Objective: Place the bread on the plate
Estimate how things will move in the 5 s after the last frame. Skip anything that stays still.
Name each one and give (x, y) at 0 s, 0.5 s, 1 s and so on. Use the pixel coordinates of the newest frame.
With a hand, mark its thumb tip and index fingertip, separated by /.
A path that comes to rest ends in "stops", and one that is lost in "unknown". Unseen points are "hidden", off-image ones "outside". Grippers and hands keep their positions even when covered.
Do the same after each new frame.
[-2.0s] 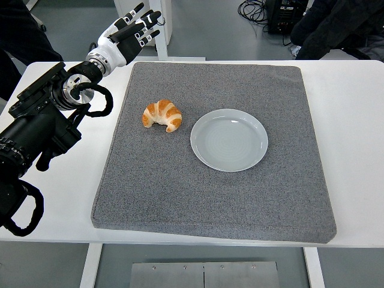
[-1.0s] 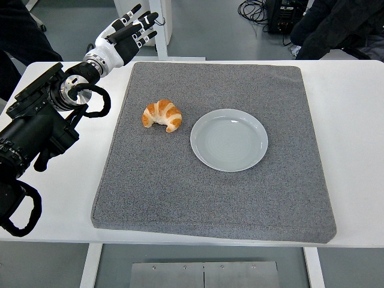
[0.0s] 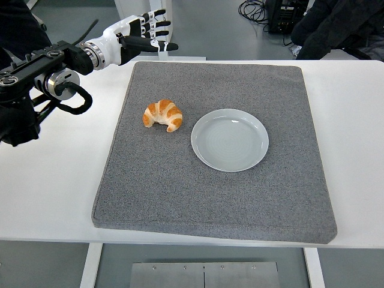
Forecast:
croissant: (162, 115) (162, 115) (162, 115) (162, 115) (163, 114) (164, 113) (165, 113) (166, 113) (169, 112) (170, 111) (170, 108)
left robot hand: (177, 47)/(165, 11) (158, 88)/(169, 32) (141, 118)/(163, 68) (151, 125)/(173, 77) (157, 131)/(179, 86) (162, 124)/(183, 79) (166, 121)/(186, 78) (168, 121)/(188, 82) (172, 123)/(191, 82) (172, 126)/(190, 85) (170, 121)/(184, 99)

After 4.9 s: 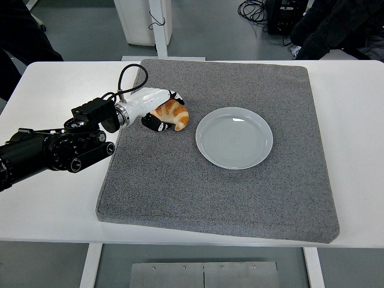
croissant: (169, 113) (173, 89) (164, 19) (178, 19) (261, 59) (258, 77) (229, 109) (227, 122) (222, 134) stops
left robot hand: (169, 126)/(184, 104) (174, 101)/(188, 82) (167, 33)/(182, 12) (179, 33)/(197, 11) (258, 72)/(281, 52) (254, 88)/(276, 71) (226, 118)/(245, 104) (223, 131)/(243, 118) (218, 143)/(238, 130) (220, 153)/(262, 117) (265, 124)/(308, 70)

